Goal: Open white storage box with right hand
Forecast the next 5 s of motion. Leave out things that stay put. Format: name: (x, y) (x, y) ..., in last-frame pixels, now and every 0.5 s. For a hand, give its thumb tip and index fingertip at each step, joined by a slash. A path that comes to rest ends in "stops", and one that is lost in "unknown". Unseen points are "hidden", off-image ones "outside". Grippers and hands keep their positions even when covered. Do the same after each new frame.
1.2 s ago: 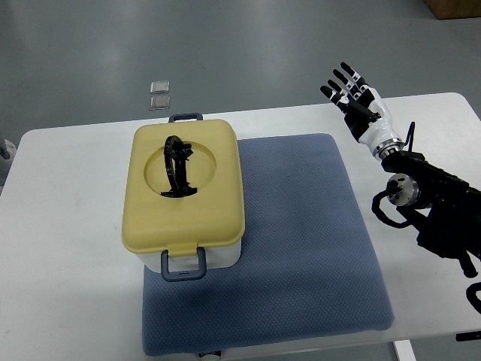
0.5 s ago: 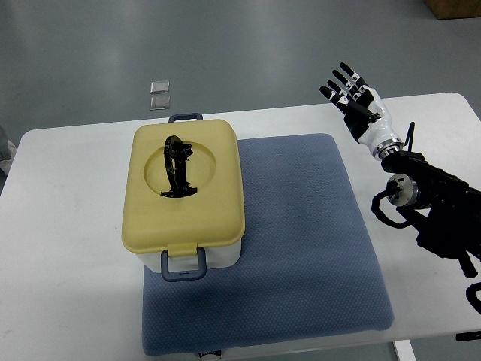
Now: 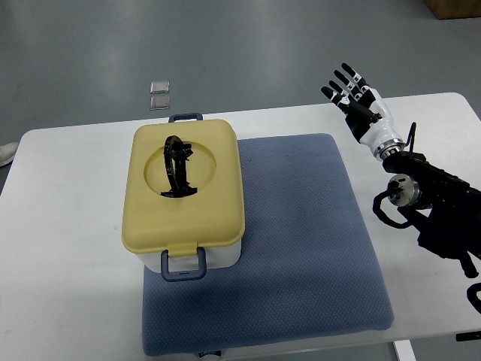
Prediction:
yellow lid with black handle: (184, 184) (184, 184) (184, 184) (184, 184) (184, 184) (184, 184) (184, 184) (184, 184) (184, 184) (184, 184) (196, 172)
white and black robot hand: (335, 100)/(344, 65) (322, 82)/(334, 44) (309, 64)/(324, 24) (283, 52)/(292, 6) (223, 73)/(191, 15) (217, 119)/(163, 87) (209, 159)/(140, 148) (195, 166)/(140, 162) (188, 166)/(151, 170) (184, 162)/(160, 169) (194, 146)/(177, 152)

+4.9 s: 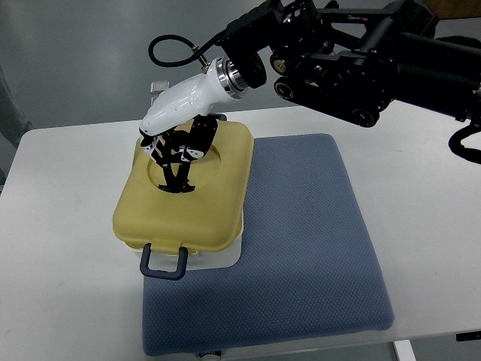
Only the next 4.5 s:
yellow lid with black handle: (185, 183) (240, 128) (274, 139) (303, 165) (318, 182) (313, 187) (308, 192) stops
white and black robot hand: (181, 158)/(165, 165) (248, 97)/(230, 98) (286, 110)/(268, 109) (316, 141)/(299, 139) (332, 163)/(311, 156) (326, 174)/(295, 154) (320, 184)/(280, 152) (321, 168)/(288, 131) (328, 135)/(312, 99) (335, 102)/(336, 67)

